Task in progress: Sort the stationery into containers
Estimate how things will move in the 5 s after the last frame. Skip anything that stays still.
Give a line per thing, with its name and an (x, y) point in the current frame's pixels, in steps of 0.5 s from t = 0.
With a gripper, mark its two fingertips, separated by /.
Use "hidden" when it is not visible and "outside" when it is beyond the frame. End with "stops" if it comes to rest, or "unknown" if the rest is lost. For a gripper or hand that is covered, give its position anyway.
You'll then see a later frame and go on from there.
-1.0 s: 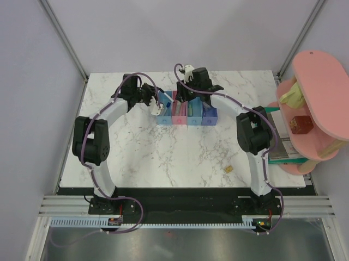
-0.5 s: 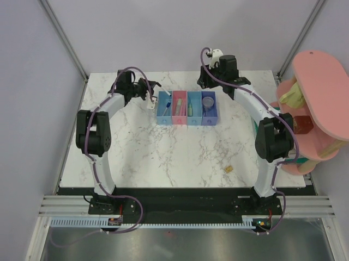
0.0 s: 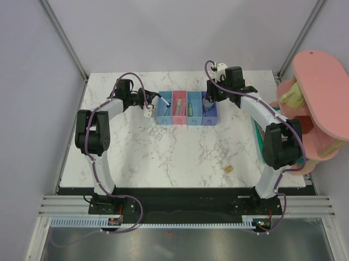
white marker with dark cap: (164, 101) (165, 104) (163, 109) stops
robot's left gripper: (156, 94)/(156, 94) (157, 96)/(157, 97) (159, 92)/(157, 100) (153, 90)/(151, 98) (144, 107)/(148, 118) (134, 118)/(140, 129) (129, 122)/(136, 133) (128, 124)/(134, 135) (128, 125)/(135, 136) (131, 129)/(138, 139) (132, 130)/(138, 141)
robot's right gripper: (206, 98)/(213, 95) (206, 98)/(214, 95) (207, 98)/(215, 95) (218, 123)/(224, 118) (229, 163)/(236, 152) (233, 175)/(235, 161) (230, 175)/(231, 162) (229, 171)/(229, 168) (225, 162)/(226, 159) (207, 125)/(208, 122) (192, 104)/(193, 101)

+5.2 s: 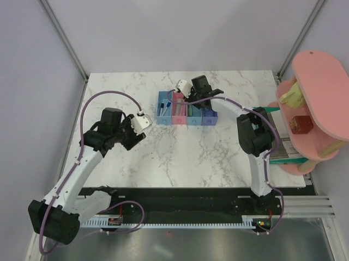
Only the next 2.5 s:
robot's left gripper: (133, 130)/(139, 141) (133, 129)/(141, 141) (128, 120)/(141, 136) (123, 122)/(138, 136) (123, 126)/(139, 139) (123, 126)/(139, 139)
robot's right gripper: (195, 104)/(196, 101) (192, 106)/(199, 95) (207, 93)/(222, 80) (240, 124)/(259, 112) (241, 130)/(260, 118) (240, 130)/(259, 118)

